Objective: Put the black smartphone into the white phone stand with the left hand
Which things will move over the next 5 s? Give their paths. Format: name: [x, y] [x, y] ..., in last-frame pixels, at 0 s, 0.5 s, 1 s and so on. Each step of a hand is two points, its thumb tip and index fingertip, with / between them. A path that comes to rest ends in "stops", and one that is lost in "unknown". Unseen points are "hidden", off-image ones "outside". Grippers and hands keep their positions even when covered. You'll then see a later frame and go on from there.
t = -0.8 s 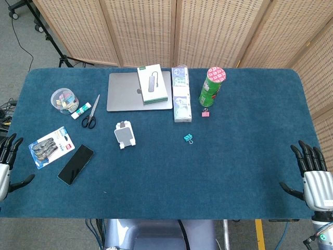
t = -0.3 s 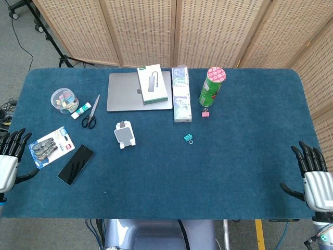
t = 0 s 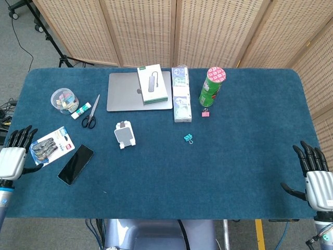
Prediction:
black smartphone: [76, 165] [76, 165] [76, 165] [78, 166] [84, 167] [93, 169] [98, 171] stops
left robot hand: [43, 165]/[37, 129] [52, 165]/[48, 131] [55, 166]/[56, 134] [64, 167]/[68, 137] [73, 170]/[80, 142] [85, 175]/[95, 149] [91, 180]/[107, 155] [90, 180]/[113, 156] [91, 179]/[116, 159] [91, 179]/[114, 162] [91, 179]/[112, 165]
right robot hand: [281, 183]/[293, 145] [282, 182]/[295, 145] [283, 182]/[296, 144] [283, 182]/[298, 144] [284, 182]/[299, 144] [284, 182]/[299, 144] [286, 181]/[302, 143] stops

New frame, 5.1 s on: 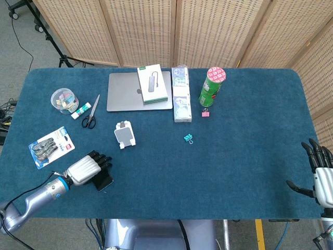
black smartphone: [98, 171] [98, 171] [99, 169] [105, 153] [115, 137] [122, 127] stops
left robot hand: [92, 179]/[111, 166] [92, 179]/[108, 168] [93, 178]/[110, 165] [102, 164]/[119, 153] [107, 145]/[130, 137] [112, 134]/[137, 128] [112, 134]/[136, 127] [112, 135]/[136, 126] [112, 135]/[139, 123] [112, 136]/[143, 123] [111, 138]/[144, 125]
right robot hand: [287, 181]/[302, 142] [286, 181]/[301, 143] [287, 181]/[302, 143] [287, 181]/[303, 143] [291, 180]/[308, 141] [293, 178]/[312, 140] [294, 178]/[313, 140] stops

